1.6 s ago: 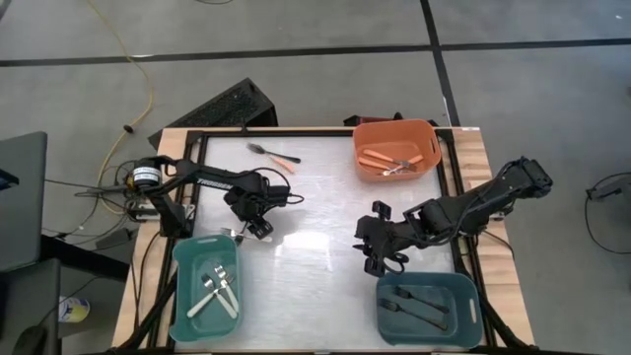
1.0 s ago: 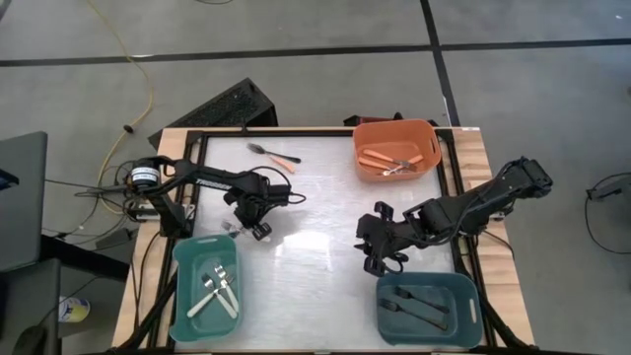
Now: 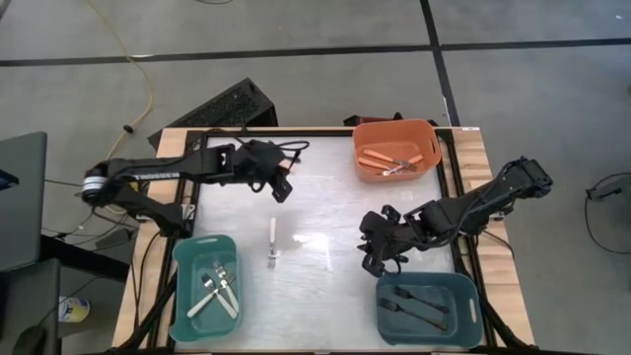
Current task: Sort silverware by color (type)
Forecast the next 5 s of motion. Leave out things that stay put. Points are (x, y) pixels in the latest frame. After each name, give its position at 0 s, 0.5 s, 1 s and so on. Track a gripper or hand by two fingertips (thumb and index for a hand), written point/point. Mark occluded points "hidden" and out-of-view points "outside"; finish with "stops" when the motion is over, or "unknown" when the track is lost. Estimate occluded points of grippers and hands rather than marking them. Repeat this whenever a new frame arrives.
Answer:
black fork: hidden hidden (315, 204) (316, 205) (317, 205) (317, 205) (317, 201) (322, 201) (344, 225) (366, 249) hidden
robot's left gripper: (290, 171)/(290, 171) (310, 184)/(310, 184) (318, 202)/(318, 202) (317, 210)/(317, 210) (319, 207)/(319, 207) (319, 208)/(319, 208) (319, 200)/(319, 200) (319, 198)/(319, 198) (320, 195)/(319, 198) (307, 209)/(306, 213) (307, 208)/(306, 213)
robot's right gripper: (359, 248)/(362, 240) (359, 252)/(363, 244) (334, 232)/(338, 223) (322, 224)/(325, 215) (319, 221)/(321, 212) (316, 214)/(318, 205) (315, 211)/(317, 203) (315, 206)/(316, 201) (319, 208)/(319, 207) (372, 264)/(372, 263) (435, 310)/(435, 308)

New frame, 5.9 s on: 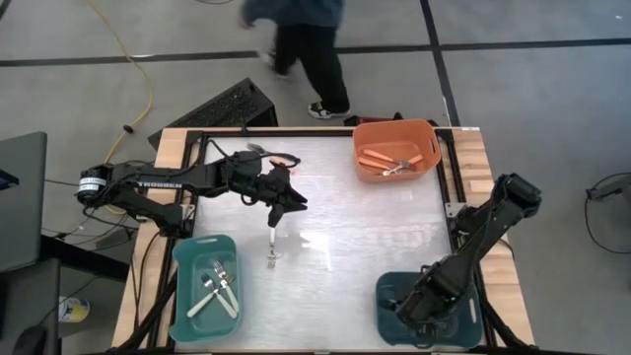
robot's left gripper: (308, 201)/(308, 206) (304, 204)/(304, 209) (300, 200)/(301, 204) (284, 202)/(287, 205) (272, 208)/(275, 211) (269, 233)/(274, 237) (273, 235)/(282, 242) (266, 229)/(276, 238) (266, 228)/(275, 237) (272, 229)/(273, 231) (296, 219)/(297, 221)
robot's right gripper: (429, 314)/(429, 311) (433, 315)/(434, 306) (403, 291)/(405, 282) (378, 260)/(378, 251) (371, 251)/(372, 242) (367, 263)/(368, 254) stops

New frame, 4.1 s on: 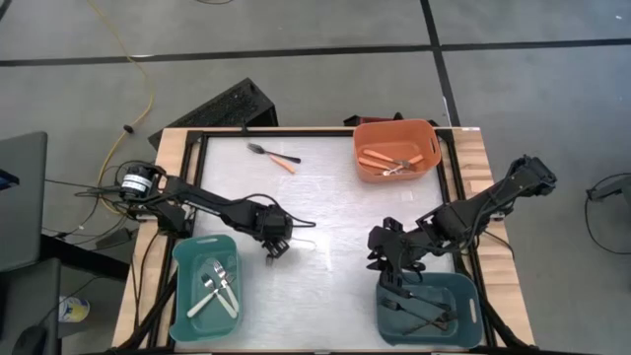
white-handled fork: (271, 242) hidden hidden (232, 228) (224, 250) (218, 266) (220, 271) (225, 275) stops
robot's left gripper: (266, 227)/(273, 236) (275, 229)/(276, 230) (299, 217)/(300, 219) (248, 229)/(249, 230) (222, 257)/(223, 258) (212, 269)/(214, 271) (206, 267)/(212, 276) (244, 224)/(248, 233) (274, 202)/(275, 212) (290, 168)/(289, 178) (287, 163)/(282, 171)
robot's right gripper: (368, 268)/(369, 259) (368, 267)/(369, 259) (367, 268)/(369, 259) (361, 257)/(362, 249) (351, 240)/(353, 232) (351, 236)/(351, 228) (350, 235)/(351, 228) (353, 245)/(354, 238) (348, 243)/(350, 237) (347, 241)/(349, 235) (346, 238)/(347, 230)

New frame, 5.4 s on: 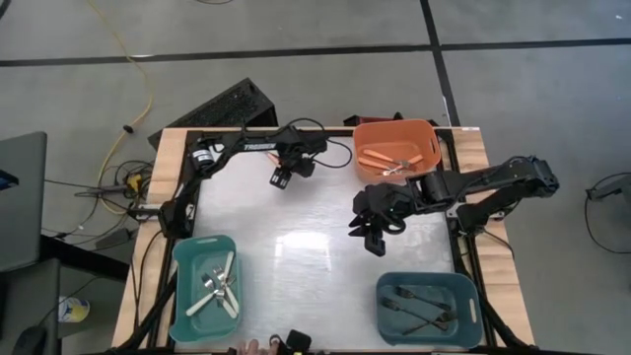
orange-handled fork: (274, 160) (272, 167) hidden hidden hidden (300, 181) (304, 180) (312, 182) (334, 181) (382, 149) (385, 153)
robot's left gripper: (289, 164)/(285, 173) (291, 171)/(290, 173) (308, 162)/(308, 165) (302, 155)/(303, 157) (295, 165)/(296, 167) (294, 160)/(295, 162) (295, 162)/(296, 164) (295, 165)/(296, 167) (285, 166)/(292, 178) (273, 170)/(282, 180) (272, 170)/(282, 179)
robot's right gripper: (349, 234)/(350, 226) (350, 237)/(350, 229) (349, 242)/(350, 235) (315, 211)/(317, 203) (302, 201)/(305, 193) (301, 190)/(305, 182) (304, 183)/(306, 179) (306, 188)/(306, 186) (344, 189)/(344, 188) (394, 157)/(394, 156) (391, 157)/(391, 156)

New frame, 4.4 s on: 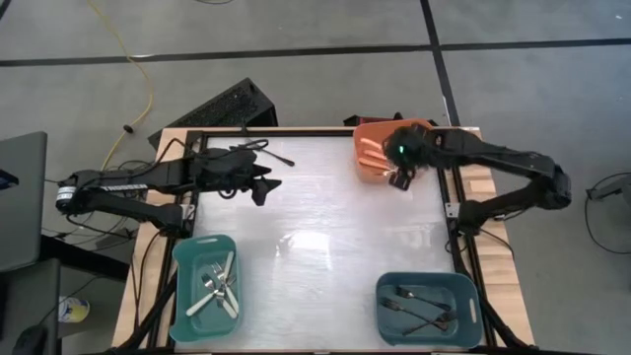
human hand: outside outside outside outside outside (256, 350)/(247, 327) (258, 353)/(248, 340) outside outside outside (265, 350)/(258, 333)
robot's left gripper: (272, 168)/(281, 179) (273, 172)/(282, 182) (273, 172)/(282, 180) (271, 160)/(282, 167) (271, 138)/(274, 154) (269, 146)/(267, 160) (269, 159)/(267, 173) (276, 166)/(273, 181) (266, 156)/(261, 171) (264, 154)/(257, 169) (266, 148)/(256, 160)
robot's right gripper: (394, 159)/(394, 159) (394, 156)/(394, 155) (395, 162)/(395, 159) (399, 156)/(402, 146) (386, 180)/(392, 173) (377, 198)/(383, 189) (374, 206)/(379, 197) (369, 219)/(373, 209) (361, 176)/(369, 169) (340, 225)/(346, 215) (341, 243)/(343, 231)

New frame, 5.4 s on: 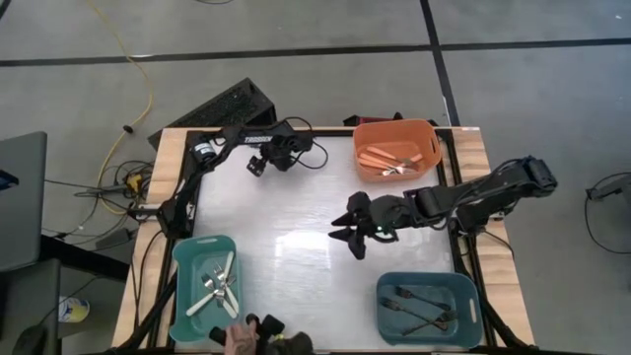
black fork: (269, 152) hidden (264, 145) (263, 145) (262, 145) (262, 144) (262, 147) (265, 156) (268, 165) (284, 191) (305, 221)
robot's left gripper: (263, 151)/(253, 161) (260, 153)/(251, 164) (271, 165)/(264, 174) (265, 139)/(268, 147) (265, 137)/(265, 137) (277, 150)/(277, 150) (281, 147)/(281, 147) (283, 157)/(283, 157) (285, 171)/(285, 171) (307, 220)/(307, 220) (313, 217)/(313, 217)
robot's right gripper: (330, 236)/(333, 225) (322, 236)/(324, 226) (336, 248)/(333, 236) (361, 218)/(358, 206) (367, 211)/(364, 198) (373, 214)/(370, 201) (375, 216)/(373, 203) (378, 218)/(375, 205) (378, 217)/(375, 205) (380, 231)/(379, 219) (376, 234)/(379, 224)

